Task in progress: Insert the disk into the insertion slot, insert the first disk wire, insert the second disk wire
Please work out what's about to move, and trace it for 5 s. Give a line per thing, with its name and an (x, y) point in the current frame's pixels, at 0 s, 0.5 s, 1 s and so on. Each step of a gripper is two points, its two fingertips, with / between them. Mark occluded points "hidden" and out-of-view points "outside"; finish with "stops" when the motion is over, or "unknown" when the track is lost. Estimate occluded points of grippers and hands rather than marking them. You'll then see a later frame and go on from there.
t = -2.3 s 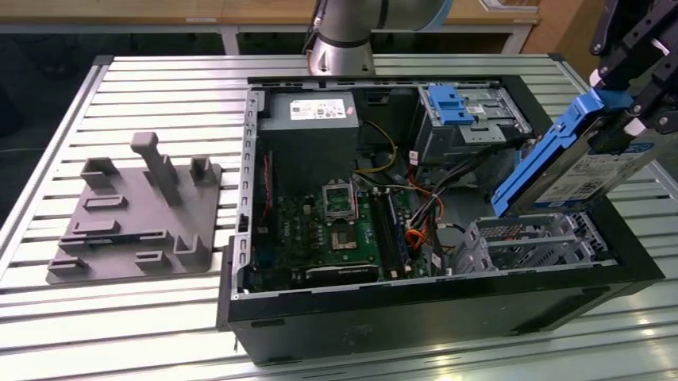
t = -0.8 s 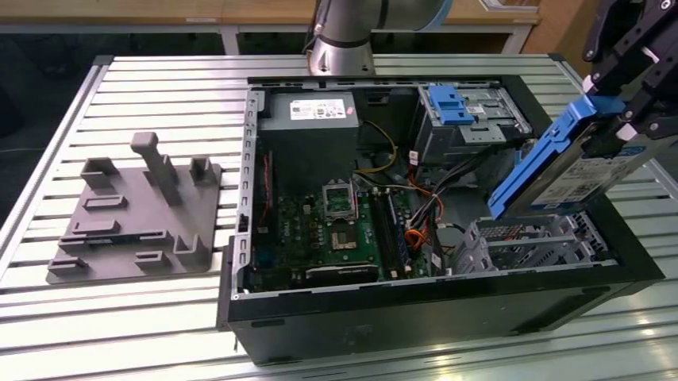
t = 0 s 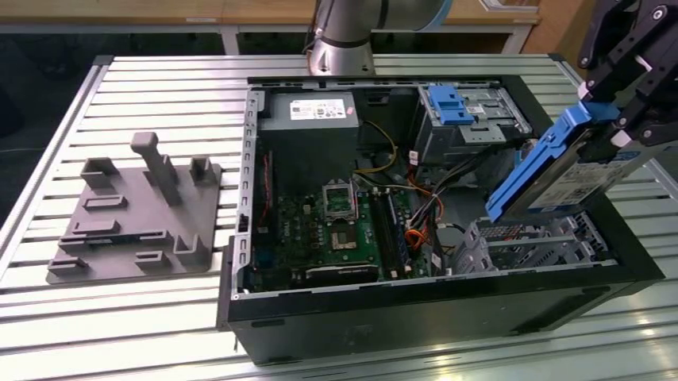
hard disk in blue caddy: (576, 164) (574, 166) (572, 168) (571, 169) (570, 171) (569, 173) (568, 175) stops
gripper: (571, 129)/(588, 153) (569, 132)/(585, 156) (567, 135)/(583, 159) (565, 137)/(582, 161) (565, 139)/(581, 163) (564, 142)/(580, 166) (564, 144)/(579, 168) stops

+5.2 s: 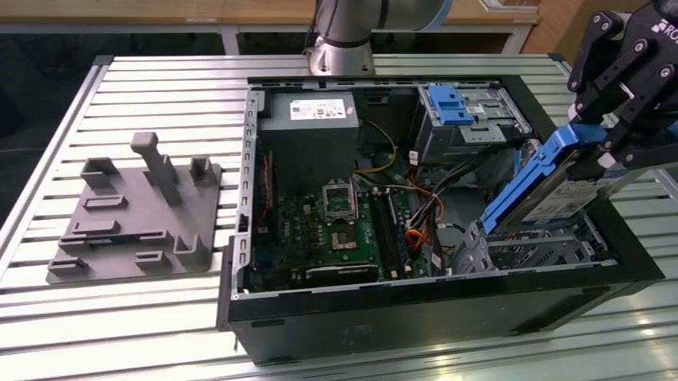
hard disk in blue caddy: (567, 179) (566, 180) (565, 181) (563, 183) (562, 184) (560, 186) (558, 187) (556, 189) (554, 192) (552, 194) (550, 197)
gripper: (562, 148)/(577, 172) (561, 150)/(576, 174) (560, 152)/(574, 176) (558, 154)/(573, 178) (556, 156)/(571, 180) (554, 158)/(569, 182) (552, 161)/(566, 185) (549, 165)/(563, 189) (546, 169)/(559, 193) (542, 174)/(555, 198) (539, 179)/(551, 203)

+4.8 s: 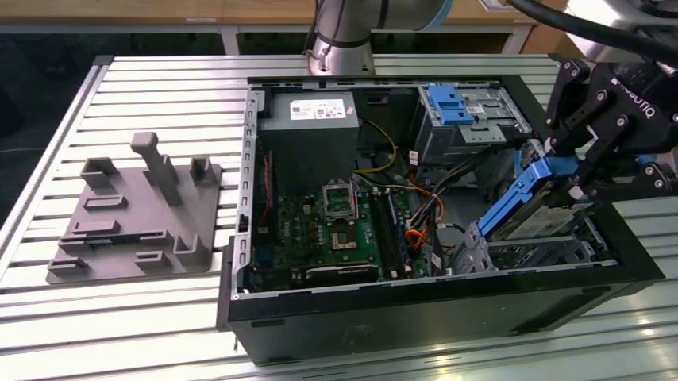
hard disk in blue caddy: (551, 196) (548, 199) (545, 202) (537, 213) (528, 225) (519, 238) (509, 251) stops
gripper: (540, 177)/(553, 201) (536, 183)/(549, 206) (532, 189)/(544, 212) (528, 194)/(540, 218) (524, 190)/(542, 226) (523, 188)/(543, 228) (523, 188)/(543, 228) (523, 188)/(543, 228) (523, 188)/(543, 228) (523, 189)/(544, 228) (520, 185)/(540, 221)

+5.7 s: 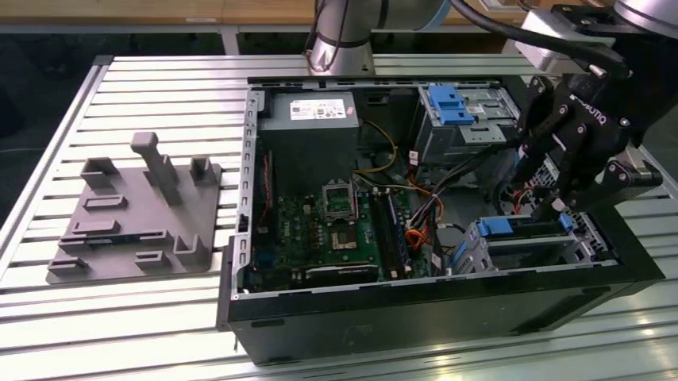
gripper: (518, 183)/(540, 217) (520, 185)/(543, 218) (528, 182)/(552, 214) (543, 180)/(568, 212) (545, 181)/(571, 210) (543, 177)/(570, 204) (542, 170)/(569, 196) (546, 173)/(572, 198) (543, 174)/(569, 199) (542, 173)/(564, 195) (541, 174)/(560, 193)

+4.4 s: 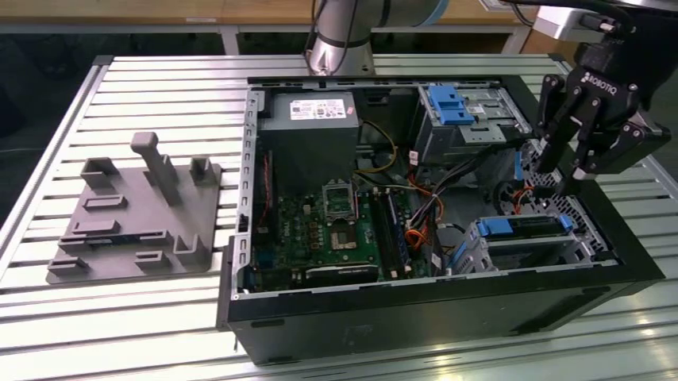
gripper: (541, 172)/(565, 195) (542, 174)/(560, 194) (543, 178)/(556, 192) (546, 182)/(557, 194) (545, 184)/(556, 196) (543, 186)/(555, 198) (543, 186)/(553, 197) (545, 189)/(549, 193) stops

